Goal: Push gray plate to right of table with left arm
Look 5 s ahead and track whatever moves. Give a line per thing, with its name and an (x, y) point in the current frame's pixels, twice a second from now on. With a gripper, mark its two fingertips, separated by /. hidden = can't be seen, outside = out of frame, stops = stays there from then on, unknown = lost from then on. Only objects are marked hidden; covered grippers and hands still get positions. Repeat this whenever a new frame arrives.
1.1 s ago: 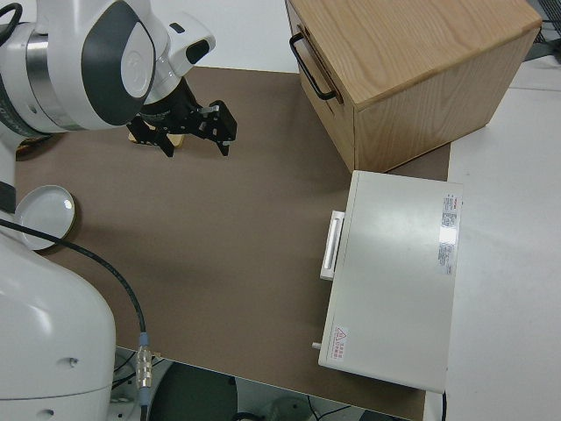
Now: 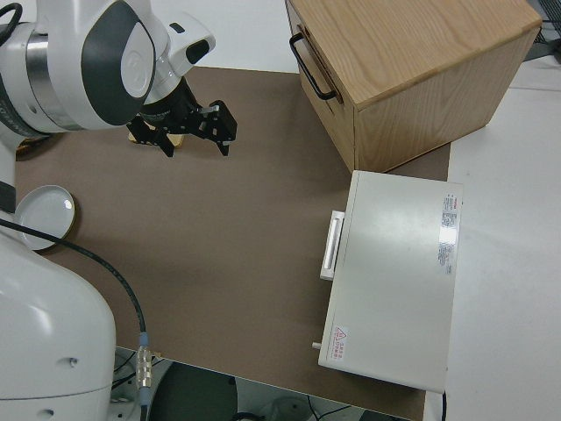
gray plate: (44, 218) (44, 218) (44, 218) (44, 217) (46, 217) (48, 217) (49, 216) (49, 216) (57, 215) (71, 212) (104, 213)
left gripper: outside outside outside outside outside (29, 216)/(26, 219) (28, 215)/(26, 219) (28, 214)/(26, 218) (34, 215)/(33, 219) (48, 218)/(46, 220) (80, 224)/(78, 226)

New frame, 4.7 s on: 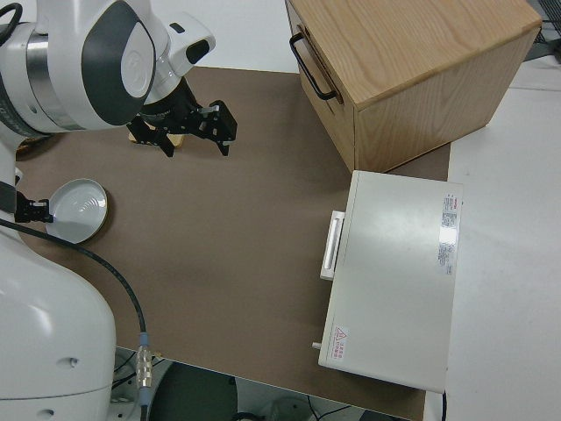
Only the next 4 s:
gray plate: (76, 211) (118, 214) (148, 217) (159, 219) (167, 220) stops
left gripper: (53, 218)/(51, 221) (94, 226)/(91, 228) (125, 232)/(119, 235) (141, 234)/(129, 242) (133, 228)/(115, 239) (89, 209)/(69, 221) (45, 190)/(22, 202) outside outside

